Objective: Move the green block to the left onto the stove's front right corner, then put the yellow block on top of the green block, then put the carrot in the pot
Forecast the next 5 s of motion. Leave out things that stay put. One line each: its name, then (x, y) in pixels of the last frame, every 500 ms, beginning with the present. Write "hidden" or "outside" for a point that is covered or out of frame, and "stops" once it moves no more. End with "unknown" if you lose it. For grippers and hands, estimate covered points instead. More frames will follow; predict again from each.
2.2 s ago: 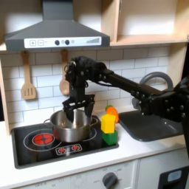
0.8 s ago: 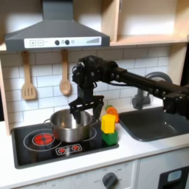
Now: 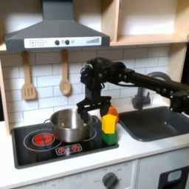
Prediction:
gripper: (93, 117) (99, 117) (105, 116) (111, 116) (113, 116) (115, 114) (118, 115) (115, 114) (112, 113) (111, 114) (111, 114)

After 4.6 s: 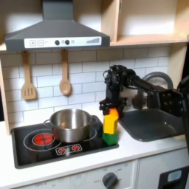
orange toy carrot: (113, 114) (113, 114) (108, 112) (107, 109) (105, 106) (102, 101) (95, 103) (88, 105) (81, 109) (77, 114) (79, 117)
gripper: (111, 114) (111, 114) (107, 114) (105, 111) (105, 109) (100, 103) (93, 101) (86, 105) (78, 108) (75, 115) (78, 119)

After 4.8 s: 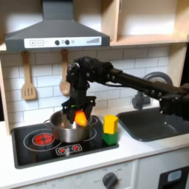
orange toy carrot: (80, 116) (78, 117) (75, 117) (74, 118) (74, 121) (74, 123) (68, 125) (71, 125) stops
gripper: (77, 116) (78, 121) (75, 119) (71, 118) (70, 119) (70, 119) (71, 114) (76, 108) (77, 113) (78, 120) (87, 126)

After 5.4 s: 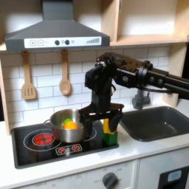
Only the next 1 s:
gripper: (99, 128) (110, 130) (107, 128)

